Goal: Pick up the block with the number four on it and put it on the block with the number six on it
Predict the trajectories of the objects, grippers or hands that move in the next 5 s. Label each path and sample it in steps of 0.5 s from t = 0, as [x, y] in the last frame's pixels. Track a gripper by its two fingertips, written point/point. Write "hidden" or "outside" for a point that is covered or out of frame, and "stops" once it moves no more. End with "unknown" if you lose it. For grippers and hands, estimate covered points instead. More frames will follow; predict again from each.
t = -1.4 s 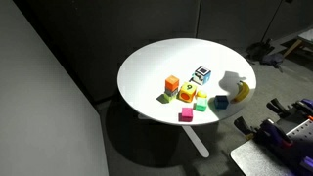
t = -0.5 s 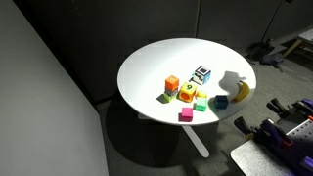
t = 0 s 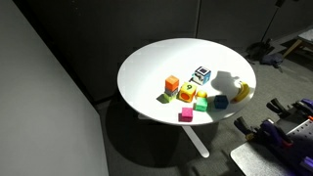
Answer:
gripper: [295, 1]/[278, 7] [266, 10]/[252, 16] [244, 21]/[233, 25] [229, 32]/[219, 37] [223, 41]/[212, 46] [221, 49]/[209, 54] [221, 49]/[209, 55] [220, 51]/[208, 57] [216, 60]/[205, 66] [211, 64]/[200, 69] [208, 64]/[198, 69]

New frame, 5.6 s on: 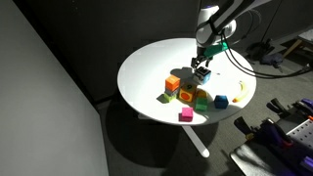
black, white and blue patterned block: [202, 76] [202, 76] [201, 76] [200, 75] [197, 72] [195, 69] [194, 69] [194, 73] [195, 77] [194, 79] [193, 80]
gripper: [207, 67]/[196, 72] [207, 69]/[197, 74] [207, 73]/[199, 77] [204, 73]/[200, 75] [201, 67]/[199, 69] [198, 65]/[196, 67] [197, 65]/[195, 67] [197, 69]/[196, 71] [198, 73]/[196, 75] [197, 75]/[196, 77] [196, 76]/[194, 78]

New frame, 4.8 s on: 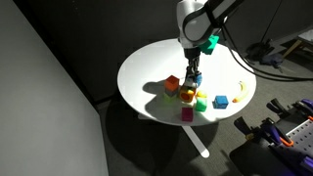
gripper: [196, 75]/[195, 77] [194, 77]/[193, 79] [194, 78]/[193, 80] [195, 79]/[194, 81] [196, 76]/[192, 84] [197, 73]/[192, 83] [197, 73]/[191, 83] [195, 72]/[188, 81] [195, 69]/[188, 77] [202, 65]/[192, 73] [213, 63]/[201, 70]

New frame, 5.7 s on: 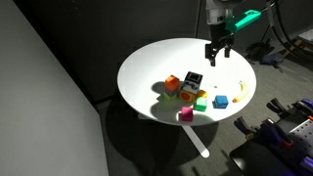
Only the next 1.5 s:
gripper: [227, 57]/[214, 66] [235, 49]/[221, 57] [241, 41]/[226, 50] [243, 38]/[228, 46]

